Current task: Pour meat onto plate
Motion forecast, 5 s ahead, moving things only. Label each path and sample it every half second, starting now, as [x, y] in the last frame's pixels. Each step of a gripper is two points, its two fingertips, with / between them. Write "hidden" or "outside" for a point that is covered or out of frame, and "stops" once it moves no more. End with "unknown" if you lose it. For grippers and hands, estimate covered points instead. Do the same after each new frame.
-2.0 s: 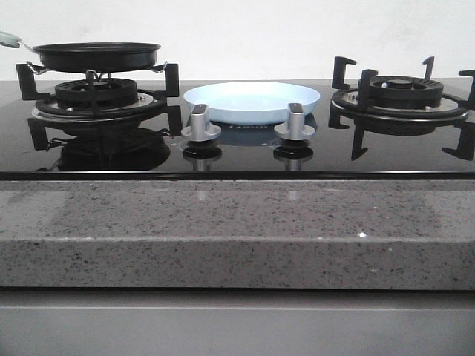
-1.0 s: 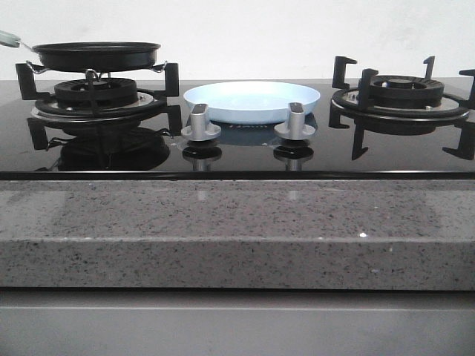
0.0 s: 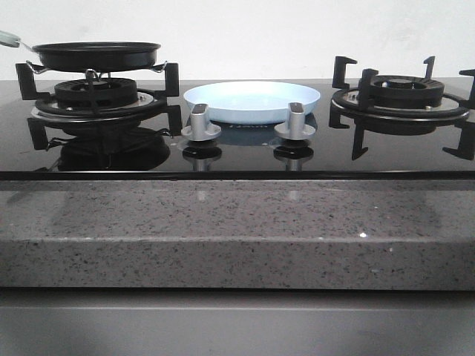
light blue plate: [252, 102] [252, 102] [252, 102] [252, 102] [252, 102] [252, 102] [251, 102] [248, 95] [251, 71] [258, 49] [259, 108]
robot's right gripper: outside outside outside [425, 8]/[459, 17] [349, 38]/[375, 45] [304, 69]/[326, 76] [299, 90]/[317, 95] [306, 95]/[307, 95] [311, 38]/[313, 39] [336, 18]/[337, 19] [339, 75]/[341, 75]

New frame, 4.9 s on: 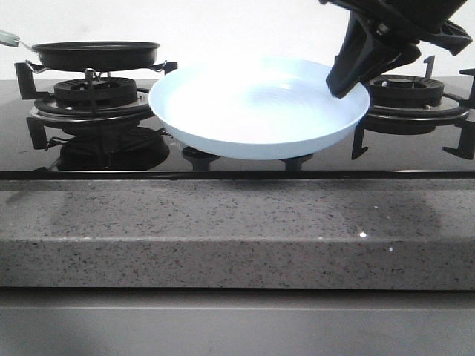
black frying pan: [96, 57] [96, 57] [96, 57] [96, 57] [96, 57] [95, 56] [98, 52] [99, 23] hidden [193, 15] [230, 11]
brown meat pieces: hidden hidden hidden hidden hidden hidden [93, 49] [95, 20] hidden [198, 29] [229, 49]
robot's left gripper: outside outside outside outside outside/[3, 9] [2, 49]/[14, 25] [15, 22]/[18, 12] outside outside outside outside

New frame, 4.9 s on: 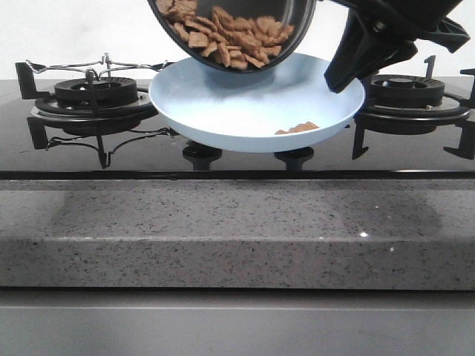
black frying pan: [231, 12] [225, 6] [191, 4] [157, 2] [136, 14] [118, 31] [99, 47] [97, 54] stops
brown meat pieces: [227, 36] [236, 102] stops
robot's left gripper: outside outside outside outside outside outside [8, 18]/[10, 8] [10, 27]/[13, 4] outside outside outside

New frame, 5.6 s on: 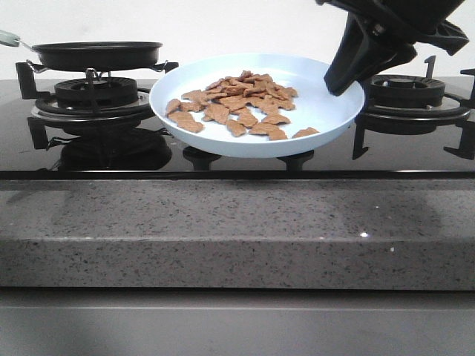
light blue plate: [257, 105] [264, 52] [253, 67] [253, 97] [254, 103] stops
brown meat pieces: [237, 104] [243, 51] [238, 66] [239, 97] [243, 102] stops
robot's right gripper: [337, 75]/[339, 76] [342, 33]/[344, 34] [314, 45]/[315, 46] [307, 77]/[309, 78] [303, 56]/[324, 64] outside/[399, 0] outside outside outside stops

